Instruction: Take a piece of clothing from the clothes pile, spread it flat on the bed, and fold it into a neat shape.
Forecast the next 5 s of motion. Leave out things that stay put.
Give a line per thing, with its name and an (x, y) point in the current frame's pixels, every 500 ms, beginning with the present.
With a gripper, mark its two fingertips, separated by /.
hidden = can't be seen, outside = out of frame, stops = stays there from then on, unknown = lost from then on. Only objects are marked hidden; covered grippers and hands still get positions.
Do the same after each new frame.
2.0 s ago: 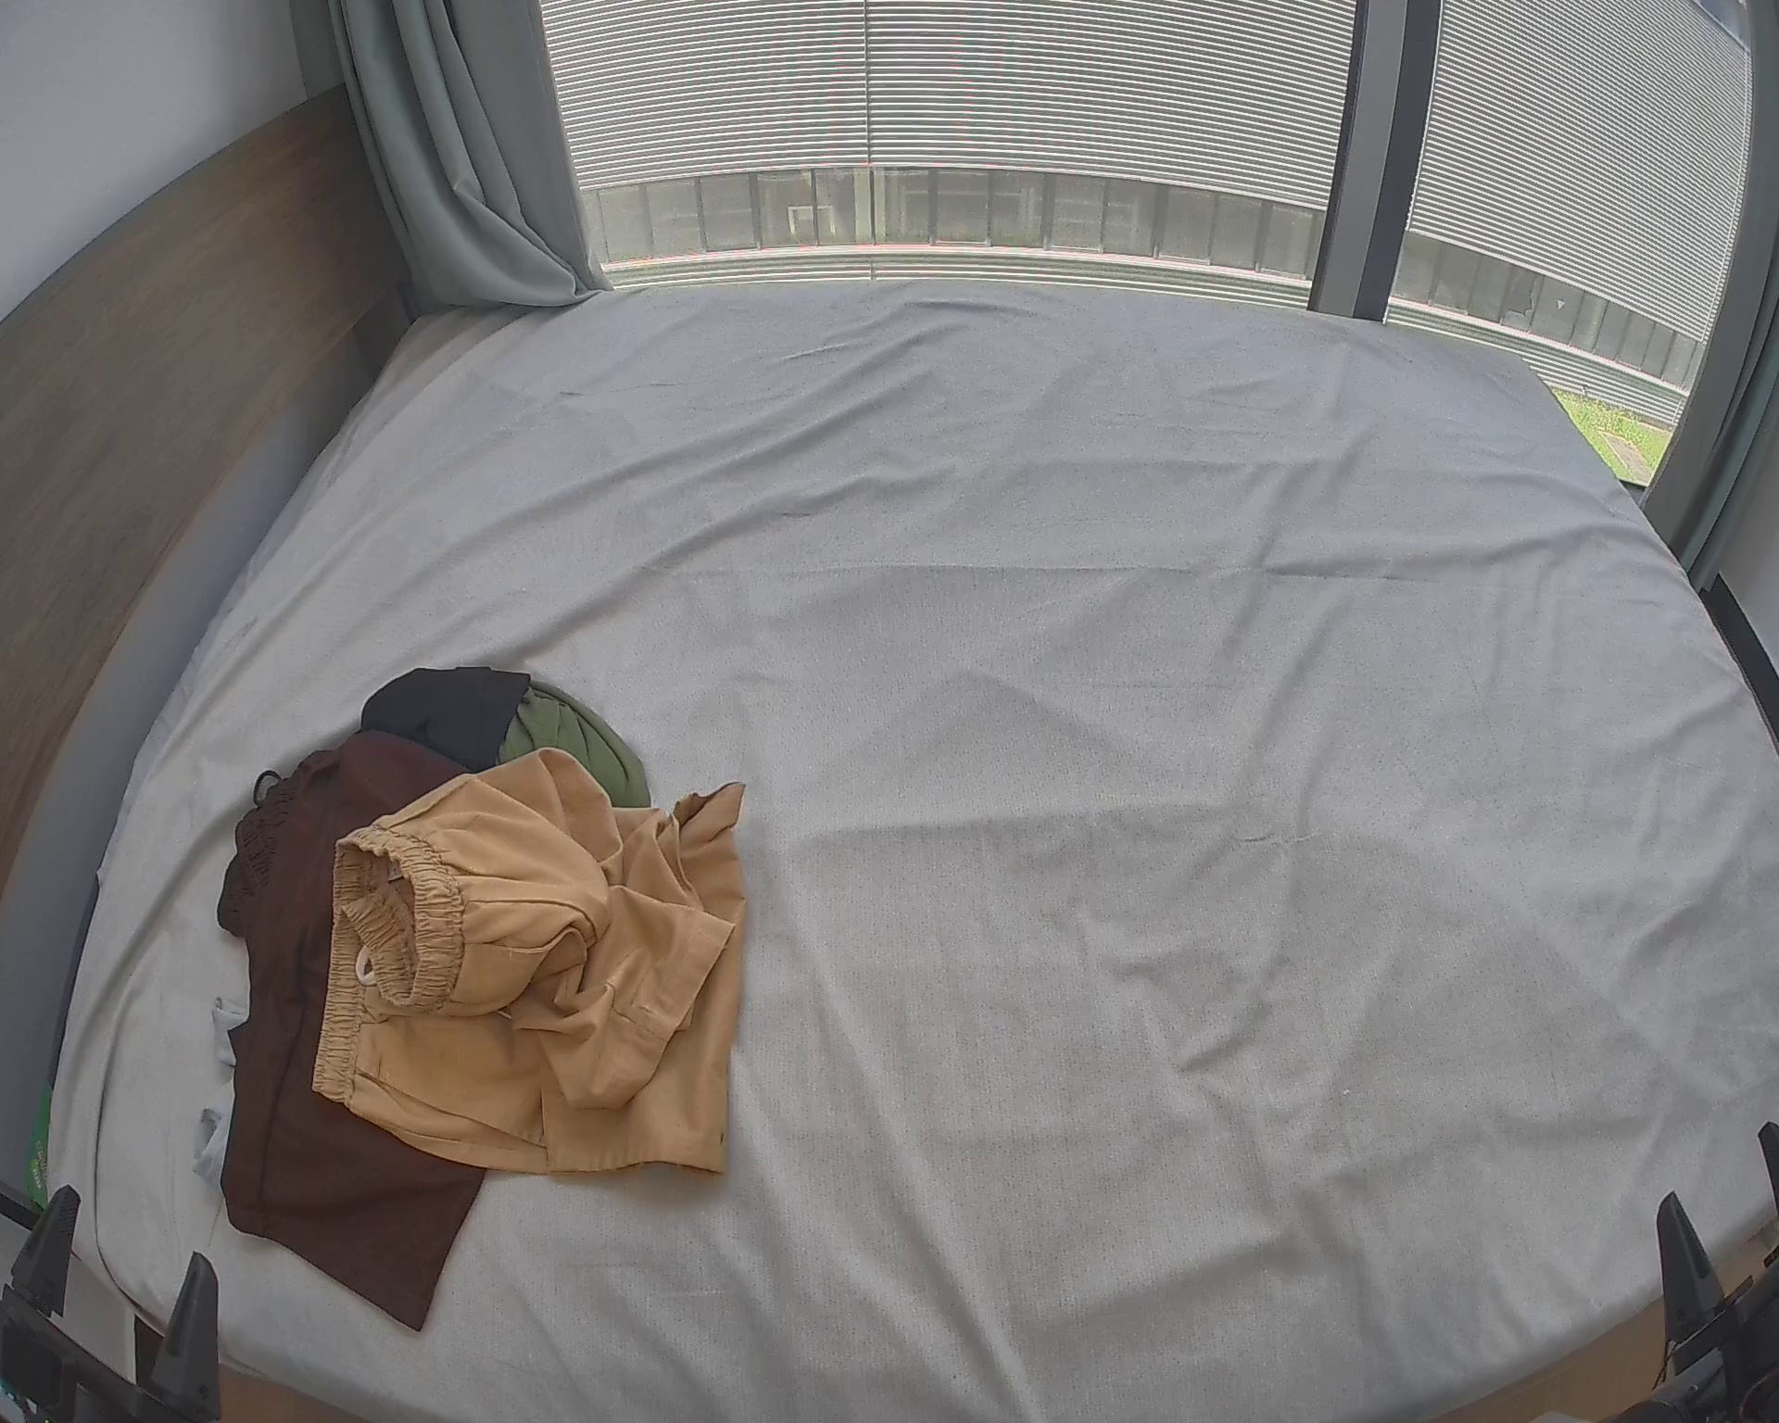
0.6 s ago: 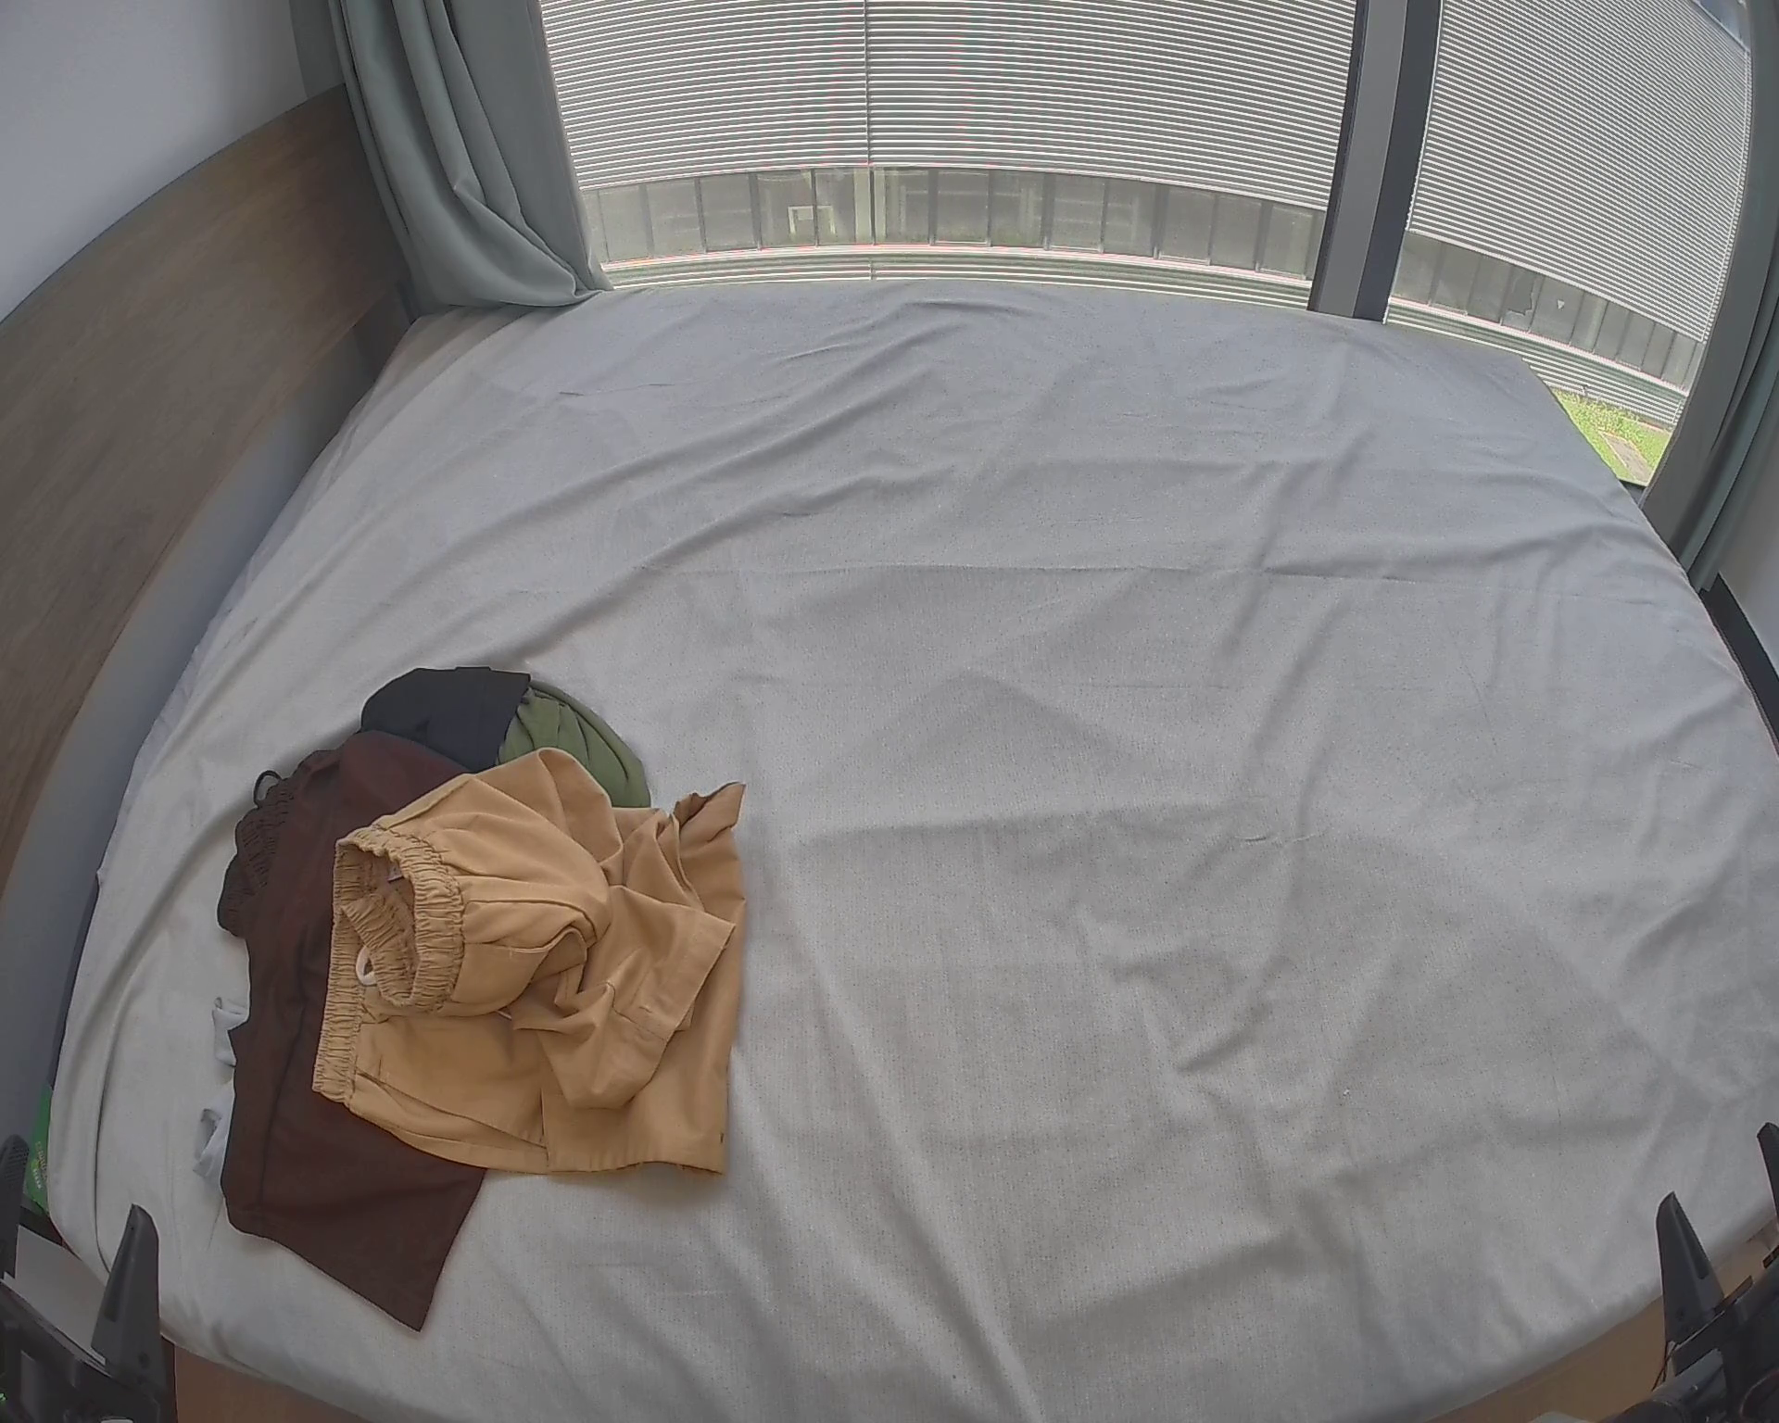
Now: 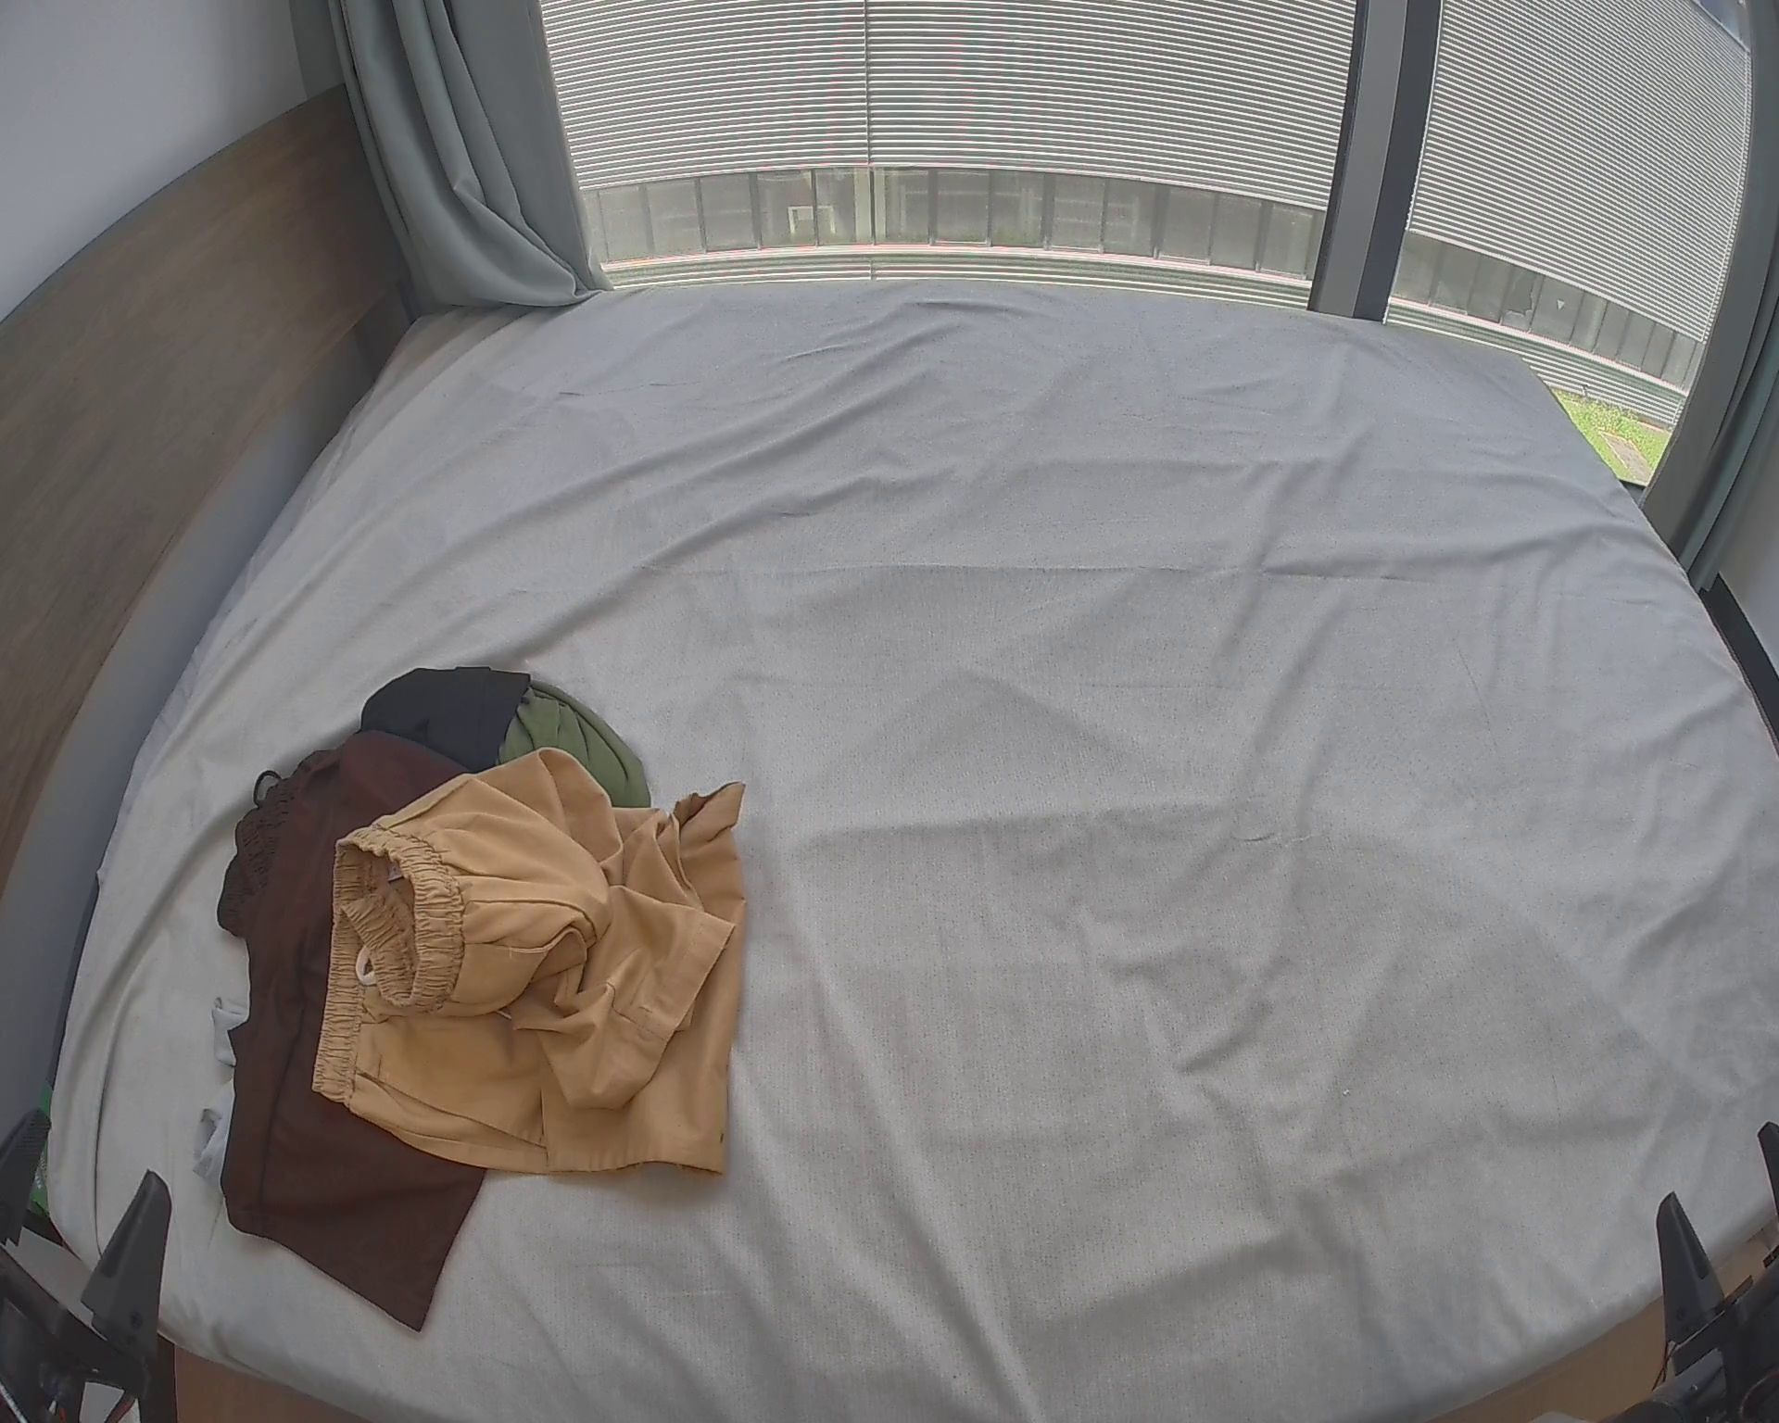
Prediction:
robot's left gripper: (48, 1116)/(158, 1181) (87, 1088)/(173, 1126) (130, 1025)/(222, 1046) (206, 940)/(307, 939) (338, 926)/(441, 930) (344, 916)/(434, 908) (356, 904)/(445, 898) (401, 930)/(484, 928) (427, 918)/(507, 919) (463, 927)/(543, 931) (502, 928)/(506, 929)

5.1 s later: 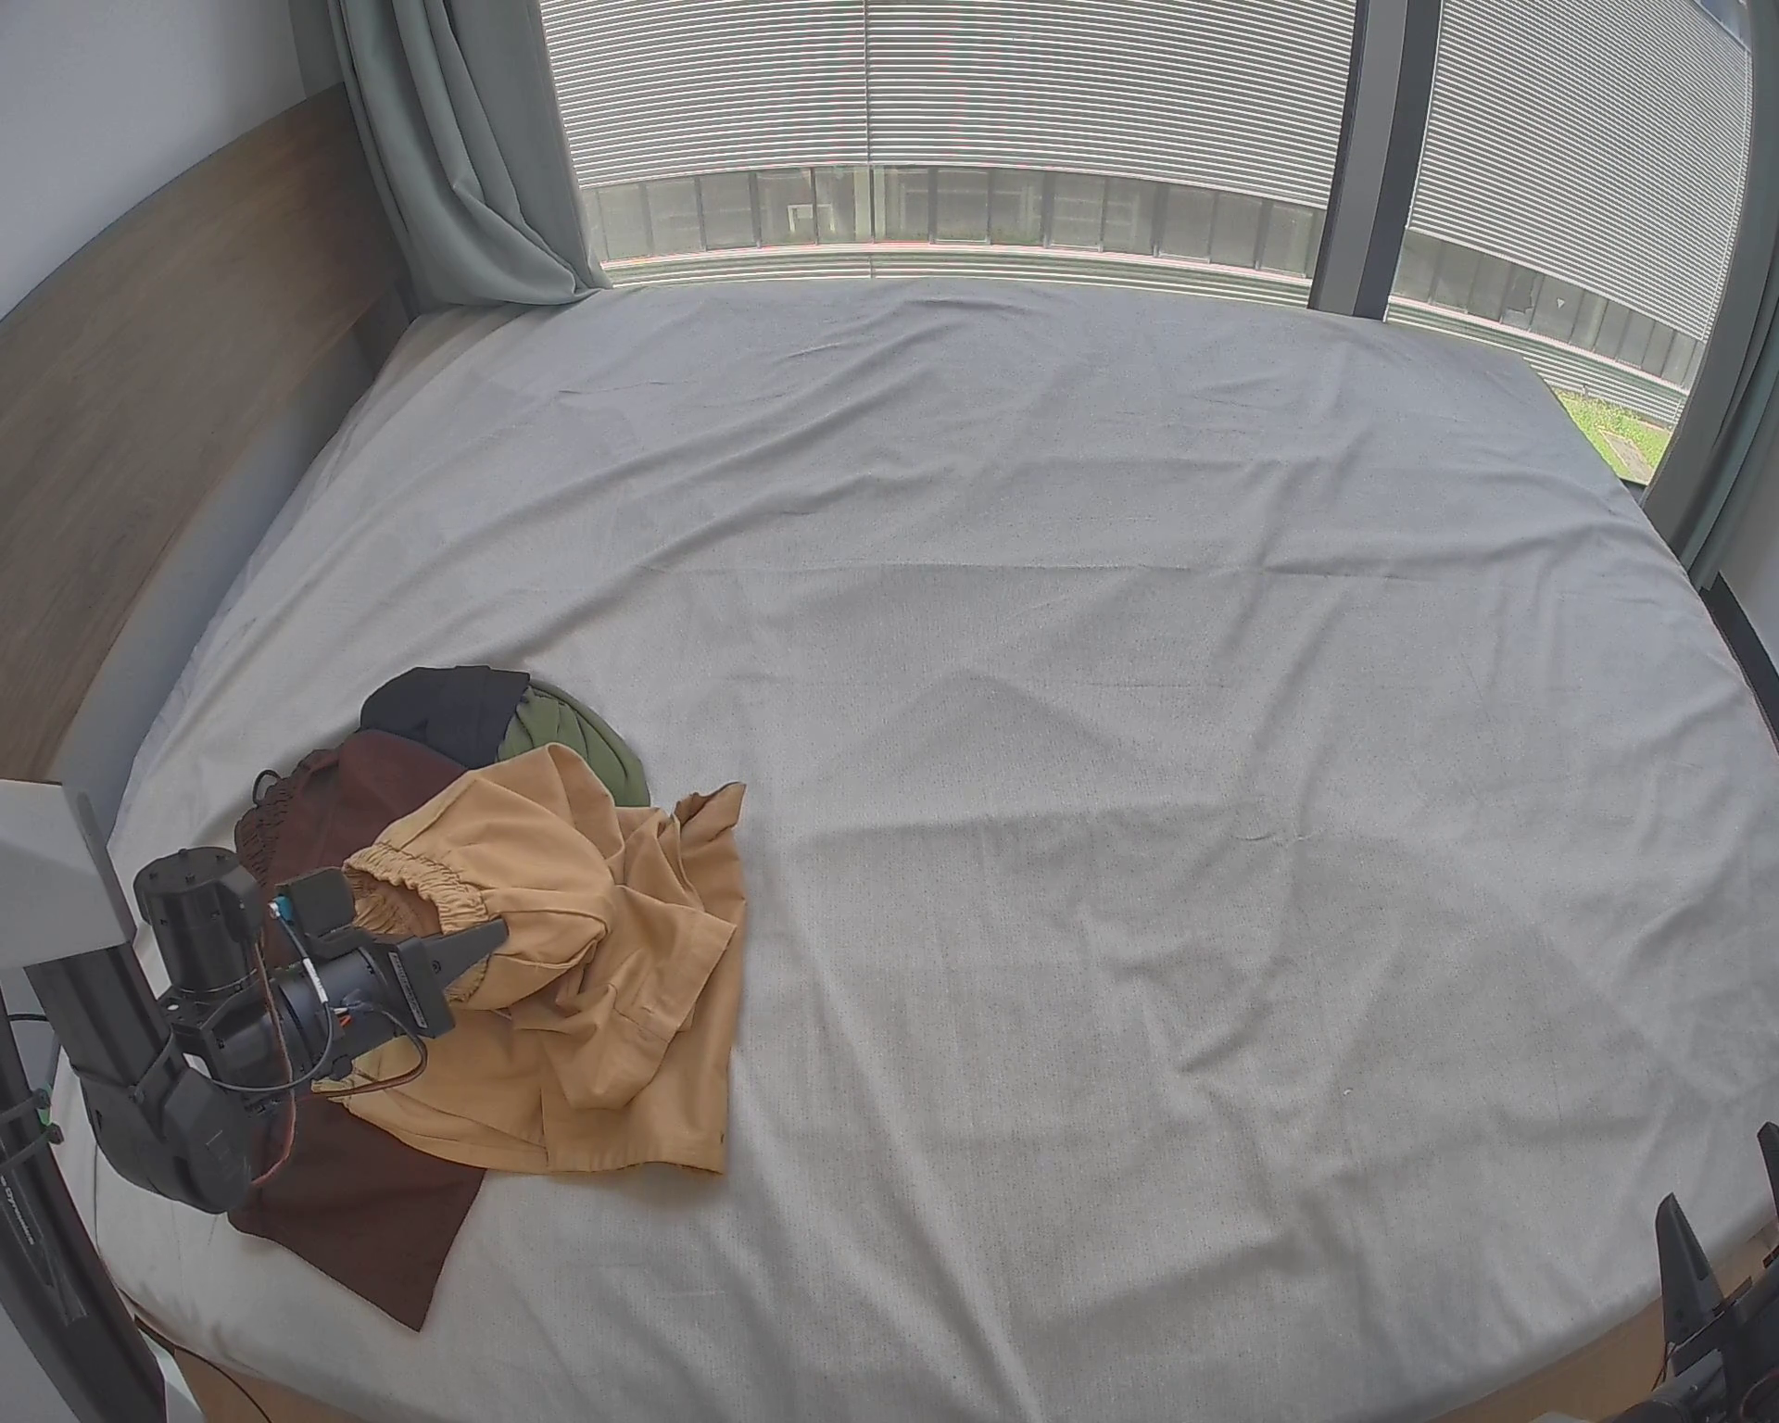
tan drawstring shorts: (548, 975) (550, 975) (556, 973) (561, 970) (561, 965) (566, 958) (580, 945) (605, 948) (649, 964) (722, 974) (788, 984)
robot's left gripper: (500, 931)/(504, 931) (470, 938)/(474, 937) (459, 911)/(463, 910) (461, 905)/(465, 905) (469, 860)/(473, 859) (478, 785)/(481, 781) (520, 739)/(524, 733) (593, 755)/(597, 750) (697, 770)/(702, 765) (837, 836)/(844, 832) (996, 870)/(1003, 867)

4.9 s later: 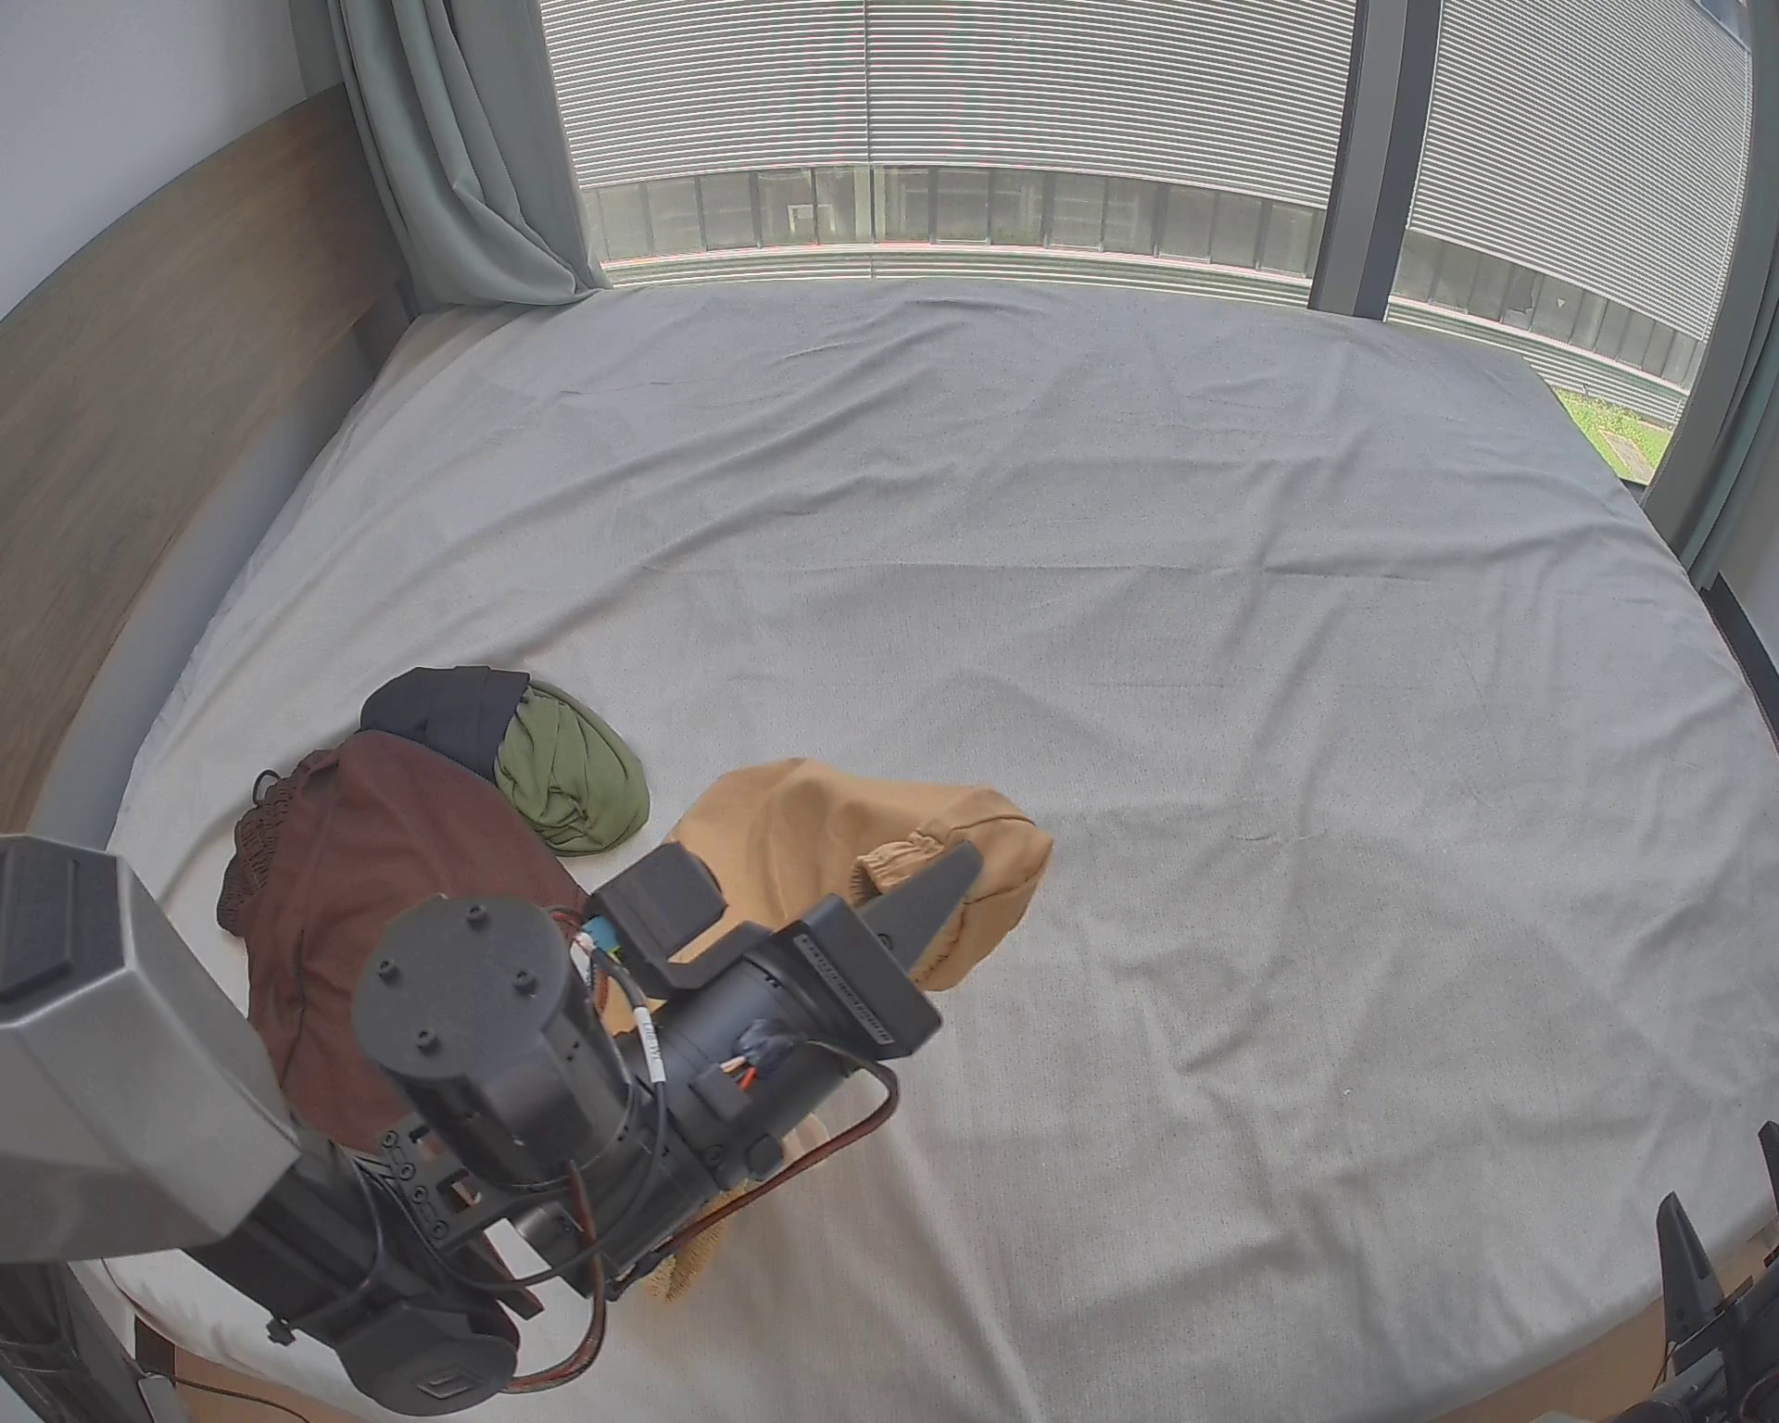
tan drawstring shorts: (773, 978) (851, 1009) (973, 1037) (1044, 1058) (1114, 1080) (1058, 1089) (1001, 1079) (977, 1072) (961, 1076) (949, 1080) (945, 1075)
robot's left gripper: (960, 864)/(967, 860) (1159, 927)/(1167, 925) (1362, 917)/(1371, 916) (1592, 642)/(1602, 636) (1226, 705)/(1234, 699) (987, 867)/(993, 864) (839, 845)/(844, 841) (750, 838)/(755, 834) (638, 849)/(643, 846) (635, 902)/(640, 901) (621, 886)/(626, 885)

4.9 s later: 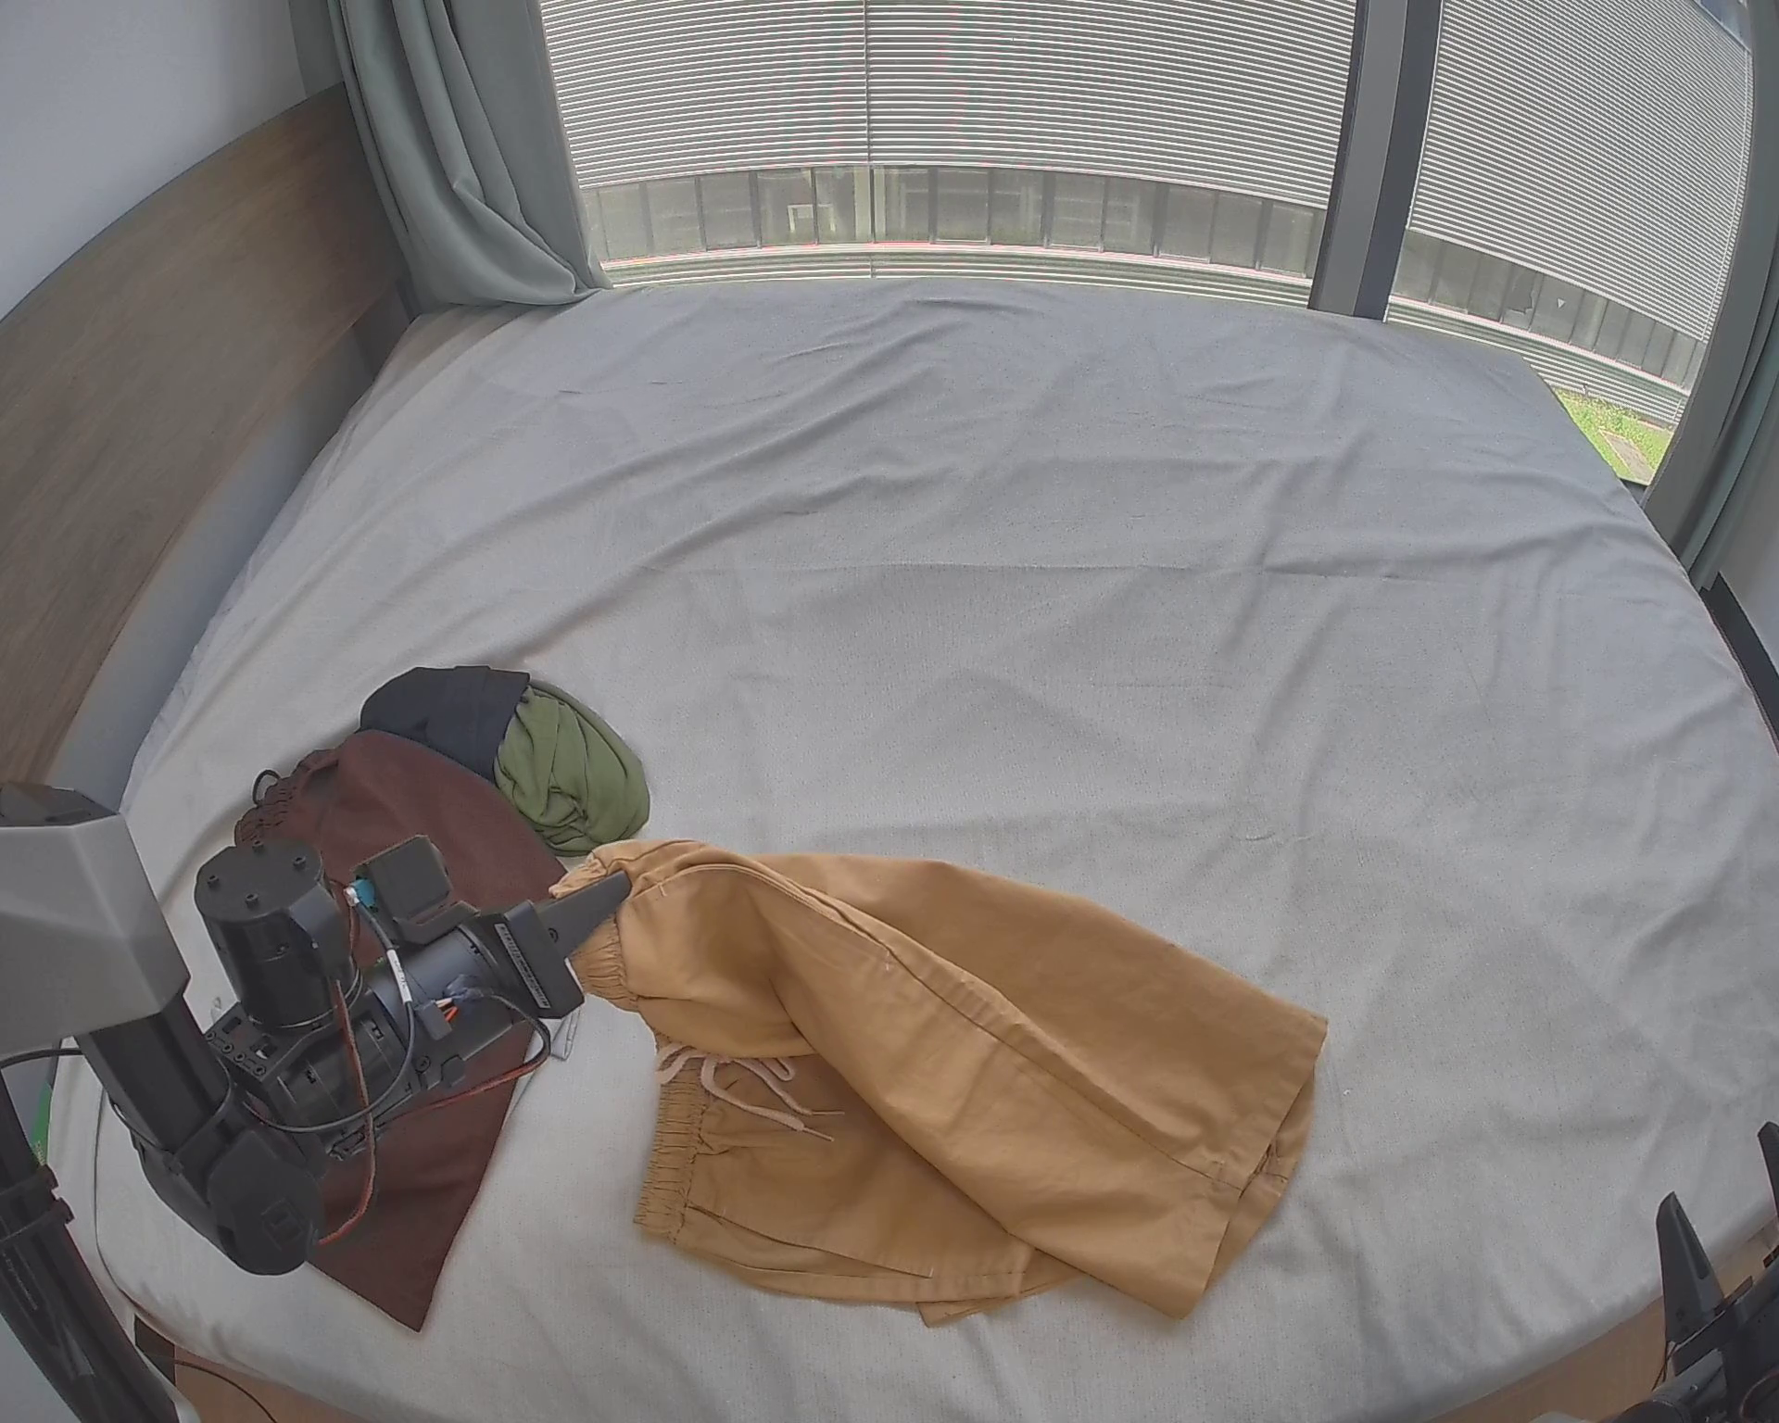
robot's right gripper: (1670, 1196)/(1765, 1127) (1672, 1195)/(1765, 1126) (1759, 1119)/outside outside (1695, 997)/(1745, 944) (1578, 1098)/(1617, 1021) (1496, 1176)/(1527, 1067) (1403, 1100)/(1447, 1029) (1334, 1107)/(1396, 1068) (1294, 1131)/(1362, 1098) (1260, 1154)/(1331, 1123)

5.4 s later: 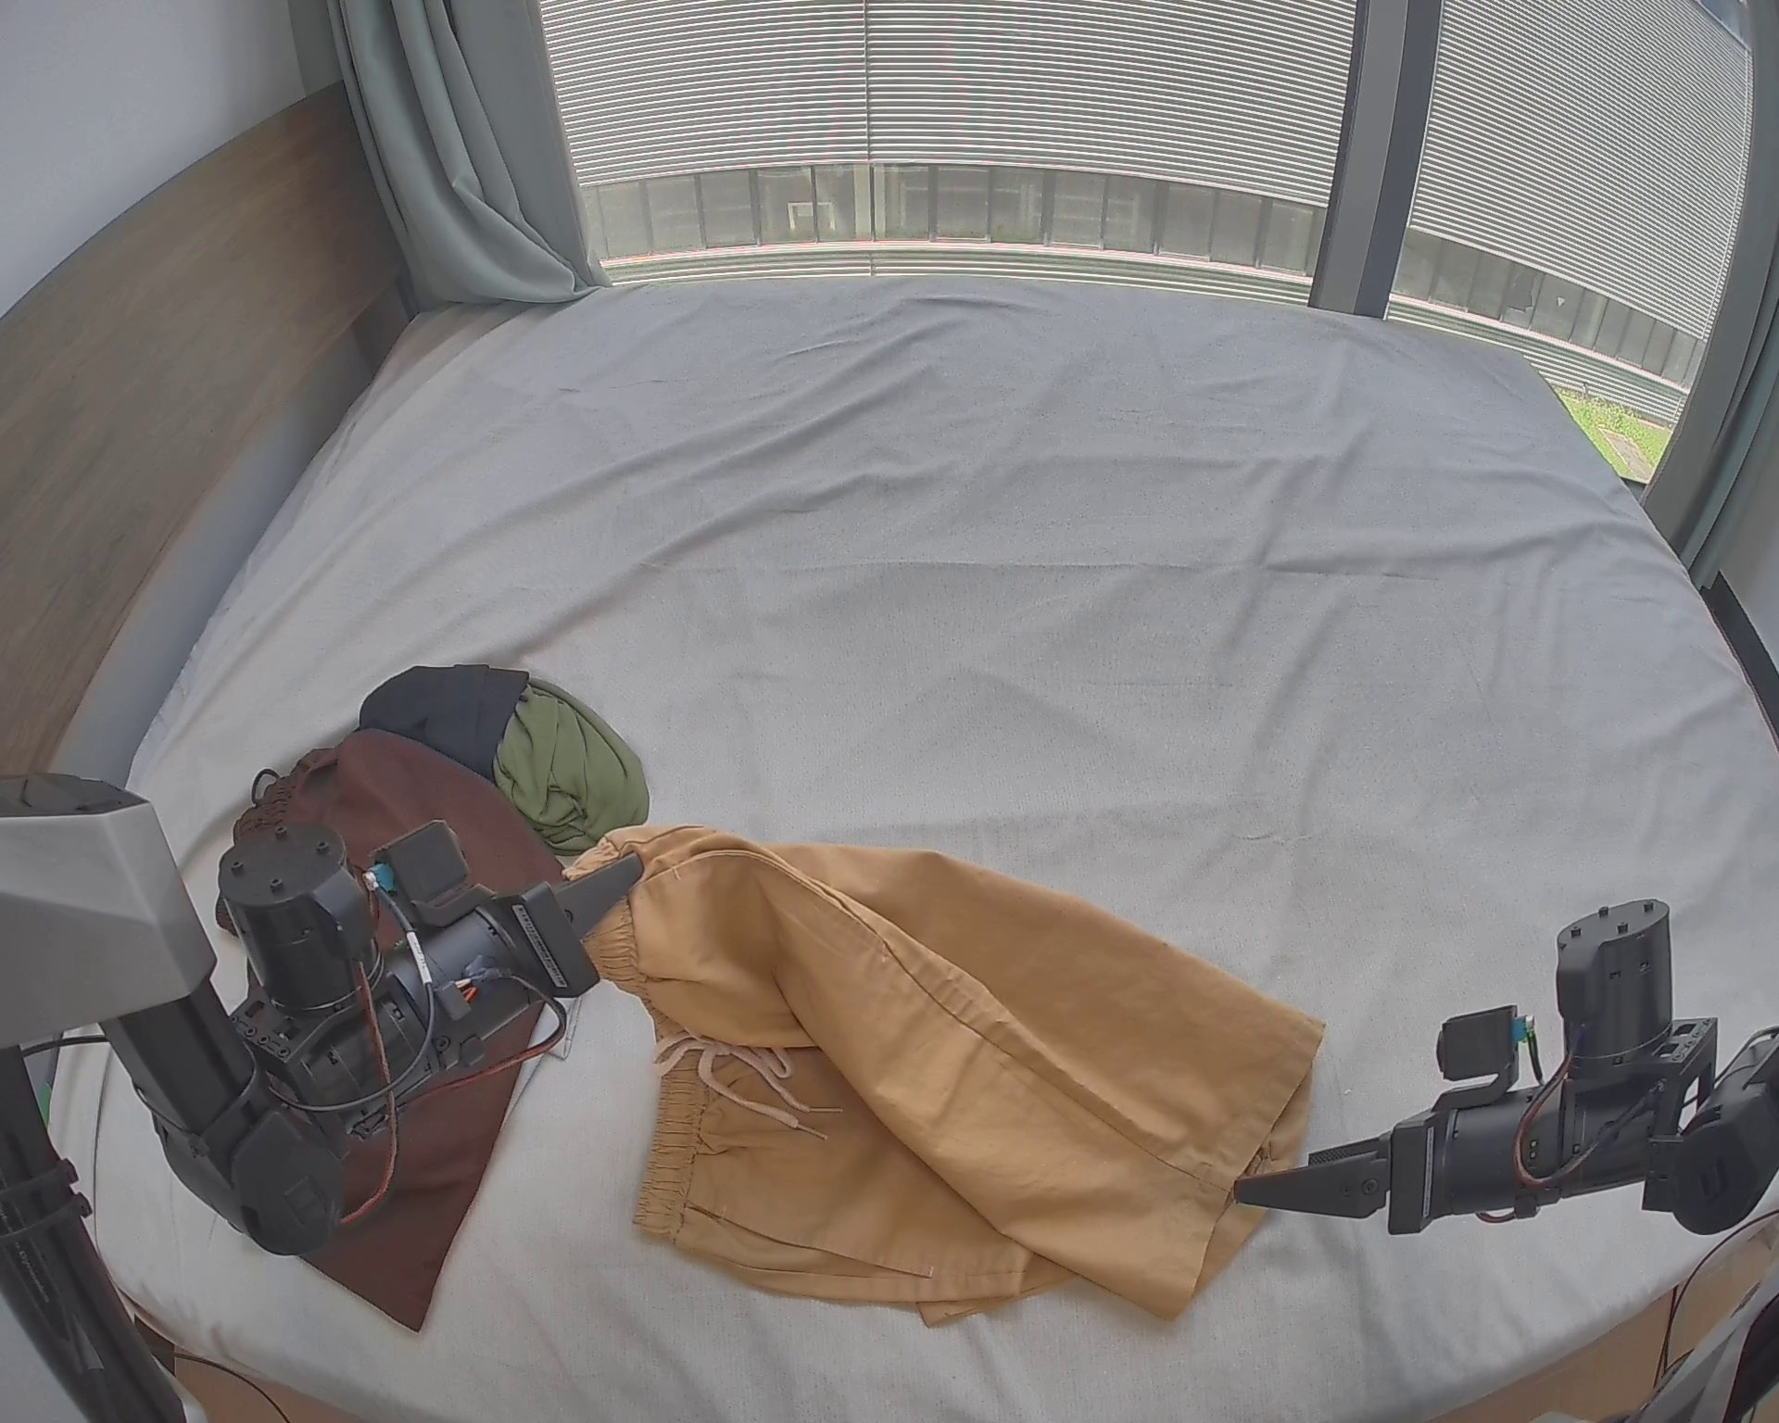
robot's left gripper: (632, 869)/(637, 868) (632, 871)/(637, 870) (631, 871)/(636, 870) (631, 870)/(636, 869) (631, 870)/(636, 868) (631, 869)/(636, 868) (632, 870)/(637, 869) (628, 871)/(633, 870) (606, 856)/(611, 854) stops
robot's right gripper: (1238, 1183)/(1311, 1155) (1215, 1187)/(1290, 1163) (1192, 1193)/(1269, 1173) (1177, 1206)/(1253, 1189) (1162, 1202)/(1238, 1185) (1145, 1211)/(1221, 1196) (1156, 1190)/(1200, 1181) (1200, 1131)/(1203, 1131) (1260, 991)/(1263, 991) (1329, 847)/(1330, 848) (1262, 985)/(1264, 985)

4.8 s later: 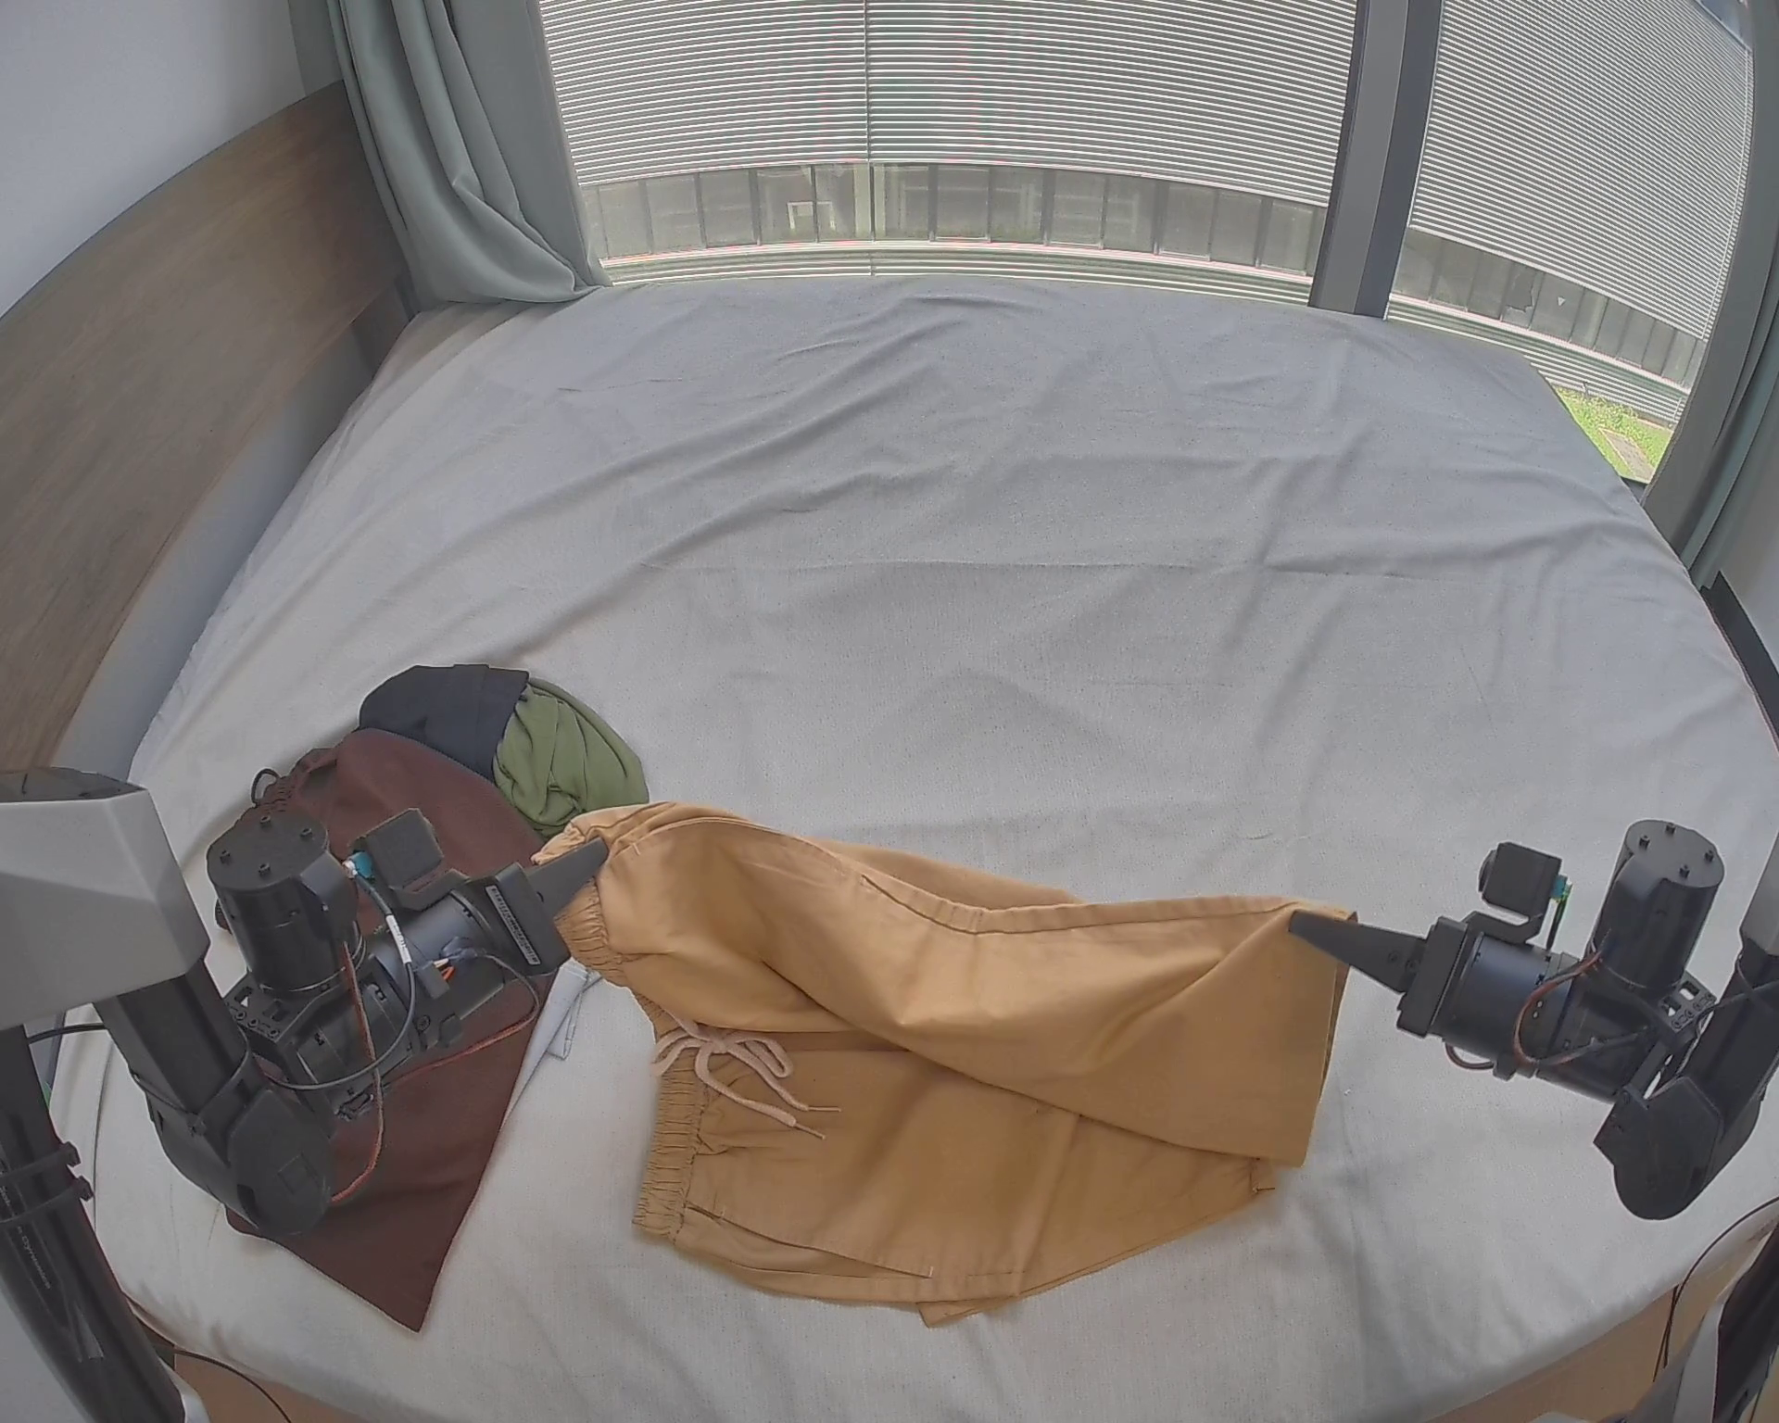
tan drawstring shorts: (937, 1048) (928, 1064) (928, 1064) (928, 1064) (928, 1064) (928, 1064) (926, 1062) (915, 1040) (939, 1012) (939, 995) (942, 987)
robot's left gripper: (599, 854)/(604, 852) (599, 854)/(604, 852) (599, 854)/(604, 852) (601, 855)/(606, 854) (601, 853)/(607, 851) (600, 849)/(606, 847) (600, 845)/(605, 844) (592, 796)/(597, 794) (604, 767)/(608, 766) (594, 740)/(598, 740) (580, 751)/(584, 751)
robot's right gripper: (1291, 925)/(1293, 925) (1233, 1068)/(1236, 1067) (1220, 1100)/(1229, 1099) (1176, 1078)/(1238, 1074) (1155, 1067)/(1216, 1069) (1131, 1053)/(1198, 1063) (1157, 1038)/(1173, 1042) (1196, 954)/(1199, 955) (1228, 852)/(1230, 853) (1235, 797)/(1237, 798) (1250, 765)/(1252, 766)

